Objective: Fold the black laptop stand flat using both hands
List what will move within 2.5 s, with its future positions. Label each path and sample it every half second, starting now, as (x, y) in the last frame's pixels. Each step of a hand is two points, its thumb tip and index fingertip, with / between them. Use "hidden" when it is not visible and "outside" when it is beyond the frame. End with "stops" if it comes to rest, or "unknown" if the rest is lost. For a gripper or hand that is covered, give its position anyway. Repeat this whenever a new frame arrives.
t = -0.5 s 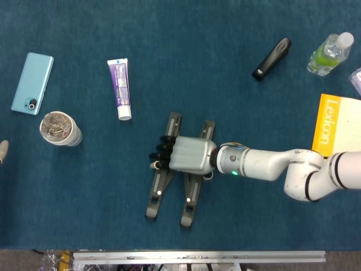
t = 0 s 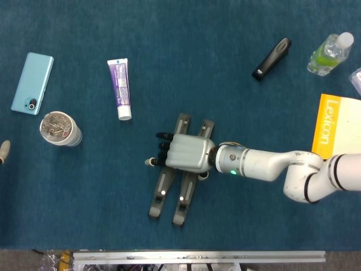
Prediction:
left robot hand: (7, 142)/(0, 93) (11, 143)/(0, 93) (8, 137)/(0, 86) (11, 121)/(4, 72) (11, 128)/(4, 79) (1, 137)/(0, 89)
right robot hand: (200, 178)/(147, 163) (200, 175)/(152, 160) (208, 155)/(157, 130) (273, 109)/(247, 54) outside outside

